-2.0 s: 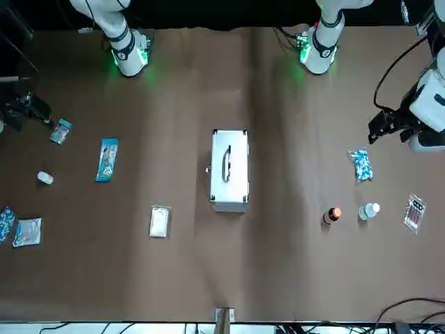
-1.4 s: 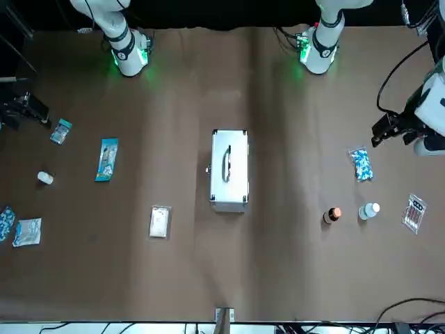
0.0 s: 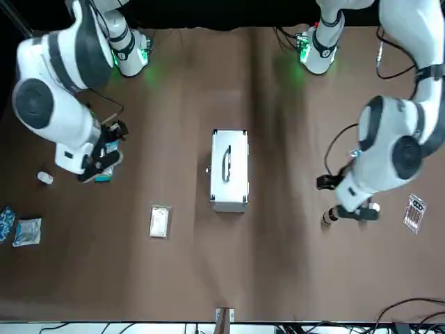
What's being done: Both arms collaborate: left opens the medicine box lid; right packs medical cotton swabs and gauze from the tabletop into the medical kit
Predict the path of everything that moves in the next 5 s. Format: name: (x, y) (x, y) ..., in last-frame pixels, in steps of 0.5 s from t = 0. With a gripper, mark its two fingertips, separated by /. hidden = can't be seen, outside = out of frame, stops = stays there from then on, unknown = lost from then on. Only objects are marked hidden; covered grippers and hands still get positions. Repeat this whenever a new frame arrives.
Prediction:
left gripper: (126, 138)/(105, 146) (144, 145)/(127, 161) (159, 141)/(147, 167) (171, 141)/(166, 175) (186, 150)/(187, 181) (199, 145)/(201, 173) (204, 146)/(206, 171) (209, 147)/(210, 170) (210, 149)/(211, 169) (210, 152)/(211, 173) (211, 155)/(211, 175)
right gripper: (318, 188)/(341, 186) (279, 171)/(299, 172) (245, 163)/(264, 165) (222, 160)/(240, 161) (218, 159)/(235, 161) (220, 159)/(235, 161) (222, 159)/(233, 160) (224, 158)/(231, 159) (226, 157)/(231, 158) (231, 153)/(235, 154) (240, 148)/(245, 149)

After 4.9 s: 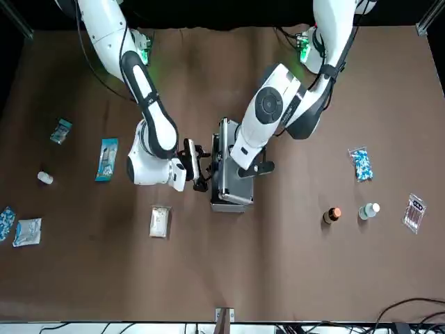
left gripper: (211, 154)/(211, 175) (211, 155)/(211, 176) (211, 155)/(211, 176) (211, 155)/(211, 176) (211, 156)/(211, 177) (211, 158)/(212, 178) (211, 161)/(212, 180) (199, 172)/(202, 192) (162, 176)/(163, 202) (126, 162)/(119, 198) (95, 149)/(79, 180)
right gripper: (239, 148)/(243, 149) (248, 146)/(252, 147) (252, 146)/(256, 147) (259, 149)/(264, 150) (266, 156)/(274, 158) (286, 161)/(300, 161) (315, 163)/(337, 161) (344, 158)/(372, 157) (355, 154)/(385, 153) (369, 142)/(401, 139) (370, 145)/(401, 142)

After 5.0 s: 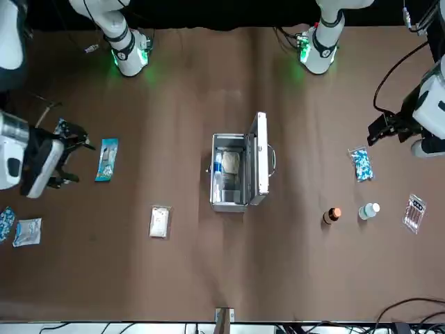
long blue cotton swab packet: (107, 160) (107, 160) (107, 160) (107, 160) (107, 160) (107, 160) (105, 161) (131, 161) (165, 160) (201, 159) (227, 167)
left gripper: (95, 149)/(79, 180) (93, 153)/(75, 165) (96, 156)/(79, 160) (104, 158)/(86, 161) (111, 160)/(94, 163) (112, 161)/(101, 163) (108, 163)/(105, 165) (134, 162)/(132, 165) (169, 156)/(167, 160) (206, 149)/(204, 152) (226, 147)/(217, 149)

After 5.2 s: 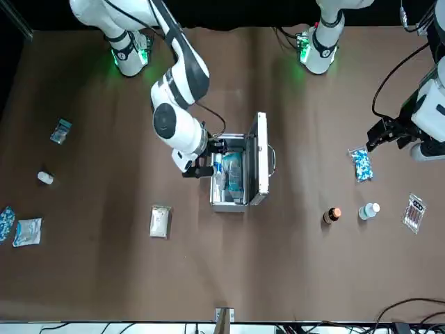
white gauze packet: (159, 222) (159, 222) (159, 222) (159, 222) (159, 222) (160, 220) (168, 211) (192, 189) (222, 166) (224, 176) (224, 177)
left gripper: (227, 148)/(213, 150) (183, 188)/(167, 188) (175, 204)/(159, 204) (170, 218)/(154, 218) (169, 221)/(154, 220) (168, 222)/(158, 221) (173, 213)/(167, 213) (198, 191)/(192, 191) (232, 163)/(225, 163) (232, 165)/(217, 165) (191, 181)/(176, 180)

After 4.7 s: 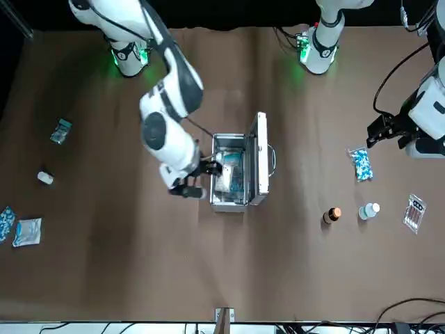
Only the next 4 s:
left gripper: (221, 172)/(206, 171) (165, 186)/(148, 185) (102, 165)/(76, 168) (80, 150)/(52, 152) (79, 148)/(50, 150) (74, 142)/(44, 144) (69, 136)/(40, 138) (66, 130)/(36, 132) (63, 125)/(33, 127)
right gripper: (369, 148)/(400, 148) (369, 148)/(400, 148) (369, 148)/(400, 148) (369, 147)/(401, 148) (372, 145)/(405, 146) (378, 141)/(411, 142) (380, 139)/(413, 140) stops

